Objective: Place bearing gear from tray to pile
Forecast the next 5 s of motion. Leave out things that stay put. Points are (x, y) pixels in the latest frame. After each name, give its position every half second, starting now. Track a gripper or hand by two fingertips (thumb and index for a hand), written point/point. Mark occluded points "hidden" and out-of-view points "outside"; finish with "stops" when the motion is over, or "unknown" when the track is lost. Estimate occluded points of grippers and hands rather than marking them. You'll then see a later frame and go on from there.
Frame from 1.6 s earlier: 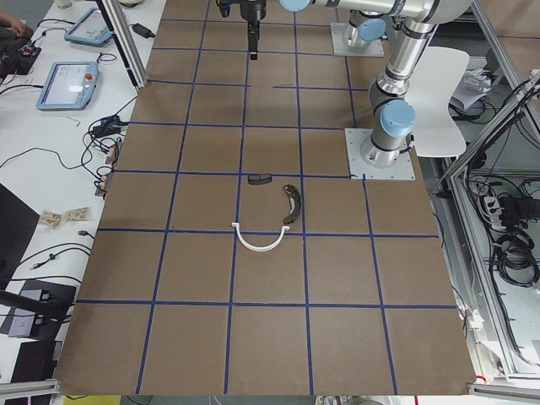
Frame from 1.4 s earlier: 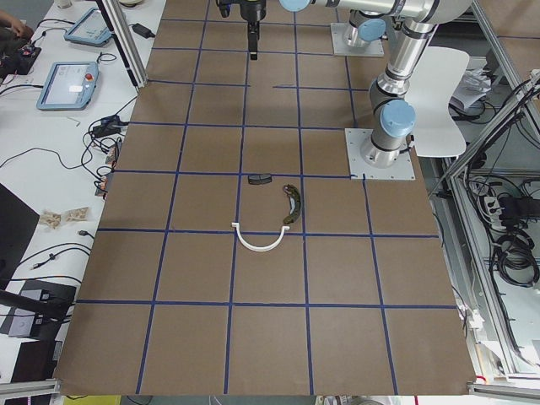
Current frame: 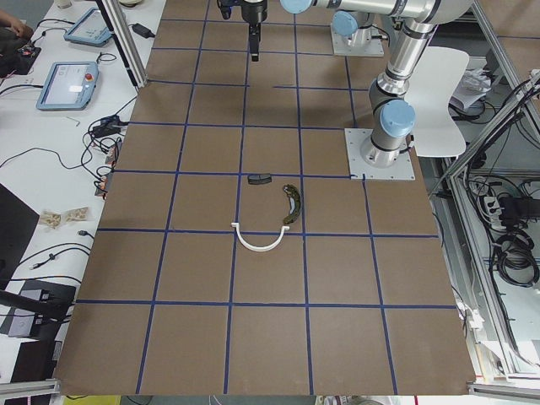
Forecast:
robot's right gripper: outside outside outside outside outside outside outside outside outside (252, 27)/(254, 25) (256, 63)/(257, 60)

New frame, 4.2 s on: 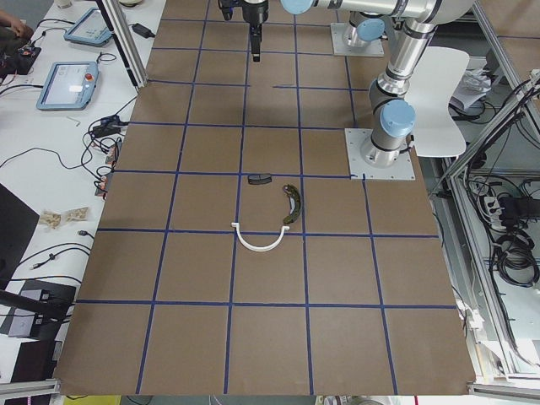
small black bearing gear: hidden hidden (254, 87) (254, 88) (254, 90) (254, 92) (254, 93) (254, 93) (254, 93) (254, 95) (253, 98)
robot's left gripper: (257, 62)/(257, 45) (257, 62)/(257, 45) (257, 62)/(257, 45) (257, 62)/(257, 45) (256, 62)/(256, 45) (246, 69)/(247, 52) (244, 76)/(247, 60) (253, 83)/(254, 69) (255, 92)/(255, 79) (254, 98)/(254, 86) (254, 100)/(253, 90)
robot's right gripper: (254, 7)/(256, 6) (254, 45)/(256, 42) (255, 71)/(257, 69) (242, 56)/(246, 50) (236, 2)/outside outside outside outside outside outside outside

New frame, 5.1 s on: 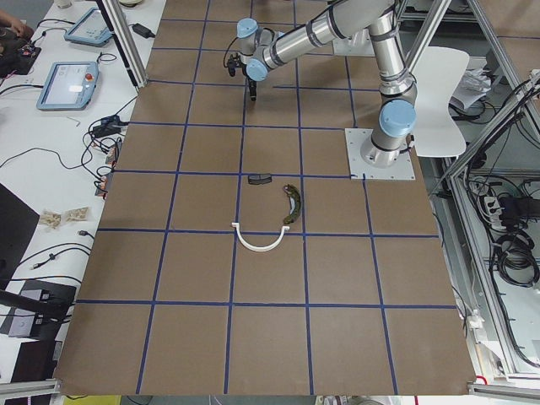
small black bearing gear: (253, 99) (250, 98) (247, 109) (246, 142) (245, 174) (245, 188) (246, 191) stops
small black bearing gear: hidden hidden hidden hidden (249, 66) hidden hidden hidden hidden (251, 91) (250, 91)
robot's left gripper: (254, 100)/(253, 91) (253, 97)/(253, 92) (247, 106)/(247, 101) (248, 146)/(249, 140) (248, 184)/(250, 178) (245, 195)/(248, 184) (240, 176)/(245, 159) (240, 134)/(244, 118) (244, 97)/(246, 82) (251, 92)/(252, 78) (247, 91)/(247, 78)
robot's right gripper: outside outside outside (255, 11)/(257, 9) (249, 63)/(251, 60) (249, 85)/(251, 82) (235, 49)/(242, 39) outside outside outside outside

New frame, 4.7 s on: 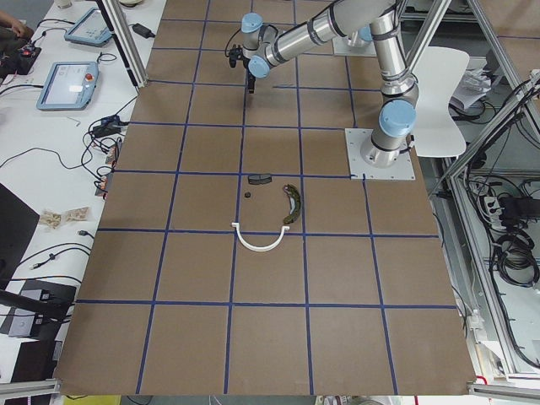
small black bearing gear: (251, 91) (250, 90) (249, 90) (246, 100) (241, 121) (236, 142) (236, 177) (237, 206) (247, 204) stops
person's hand: (14, 31)/(19, 36) (15, 30)/(19, 35) (15, 28)/(20, 33) (15, 28)/(20, 32) (14, 28)/(19, 33) (13, 28)/(18, 33) (13, 27)/(17, 32) (11, 26)/(17, 30) (9, 20)/(15, 24) stops
robot's left gripper: (251, 92)/(252, 78) (246, 92)/(246, 79) (250, 92)/(250, 84) (248, 89)/(248, 85) (237, 101)/(238, 97) (239, 140)/(240, 136) (241, 187)/(242, 181) (245, 210)/(246, 204) (250, 205)/(251, 199) (245, 204)/(247, 194) (222, 168)/(228, 149)

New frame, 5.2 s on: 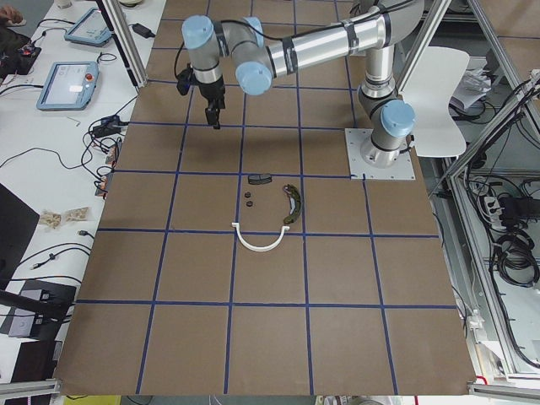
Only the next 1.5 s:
robot's left gripper: (218, 137)/(223, 118) (230, 68)/(234, 51) (249, 59)/(252, 42) (254, 68)/(254, 51)

